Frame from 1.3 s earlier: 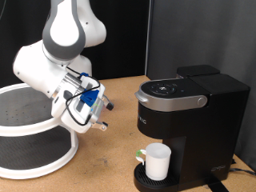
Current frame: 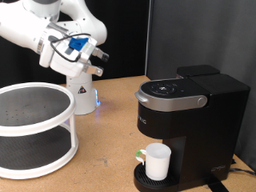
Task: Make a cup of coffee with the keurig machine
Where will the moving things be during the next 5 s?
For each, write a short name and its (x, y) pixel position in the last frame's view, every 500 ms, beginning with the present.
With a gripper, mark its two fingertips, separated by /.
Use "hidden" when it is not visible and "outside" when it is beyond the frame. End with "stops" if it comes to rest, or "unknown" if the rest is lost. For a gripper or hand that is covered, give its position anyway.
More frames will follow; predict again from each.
robot gripper: (102, 72)/(107, 59) (114, 64)/(114, 52) (127, 57)/(122, 46) (145, 54)/(136, 44) (162, 51)/(150, 42) (173, 46)/(155, 35) (171, 47)/(153, 35) (173, 46)/(153, 36) (174, 49)/(155, 42) (171, 62)/(157, 57) (168, 75)/(159, 71)

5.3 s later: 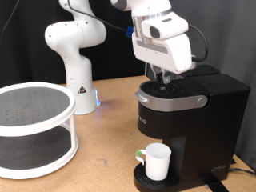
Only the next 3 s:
robot gripper: (166, 83)/(160, 80) (165, 87)/(161, 85) (164, 90)/(161, 88) stops

